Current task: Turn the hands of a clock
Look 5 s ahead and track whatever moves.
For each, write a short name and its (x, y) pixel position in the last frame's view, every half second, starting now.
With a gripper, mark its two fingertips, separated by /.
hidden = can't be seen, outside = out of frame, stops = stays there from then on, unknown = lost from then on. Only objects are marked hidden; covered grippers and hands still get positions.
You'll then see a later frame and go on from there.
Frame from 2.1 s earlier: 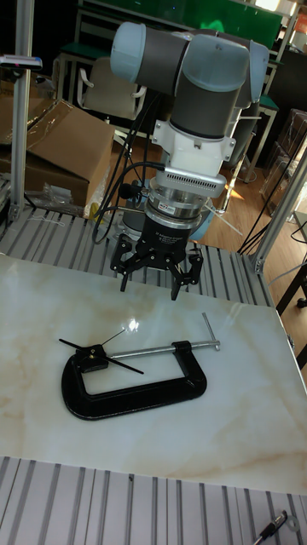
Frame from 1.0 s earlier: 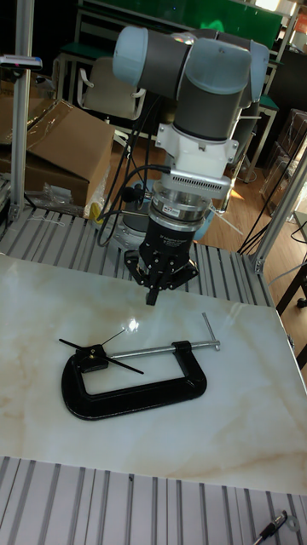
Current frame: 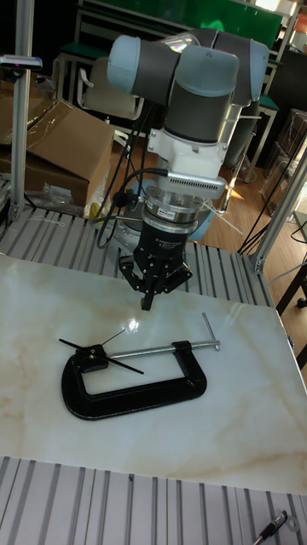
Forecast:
black two-finger gripper: (144, 309)/(148, 310) (140, 315)/(144, 315) (137, 324)/(141, 325) (135, 339)/(139, 340) (135, 357)/(138, 358) (135, 366)/(139, 367) (136, 367)/(140, 367) (139, 367)/(143, 368) (141, 368)/(145, 368) (140, 371)/(144, 372) (131, 373)/(135, 374)

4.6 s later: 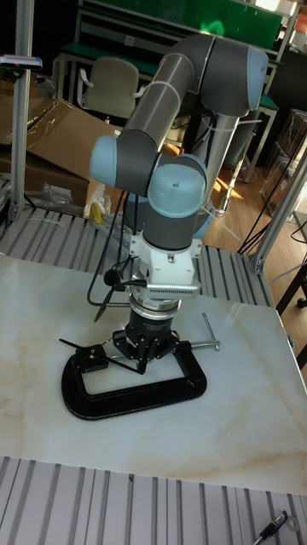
black clock hands: (101, 356) (100, 358) (99, 358) (100, 358) (100, 358) (100, 358) (99, 359) (96, 360) (93, 361) stops
black two-finger gripper: (139, 373)/(143, 373) (130, 373)/(133, 374) (125, 373)/(128, 373) (126, 371)/(130, 371) (128, 370)/(132, 371) (130, 373)/(133, 373) (128, 377)/(132, 378) (116, 383)/(120, 383) (105, 385)/(109, 386) (98, 386)/(102, 386) (105, 377)/(109, 378)

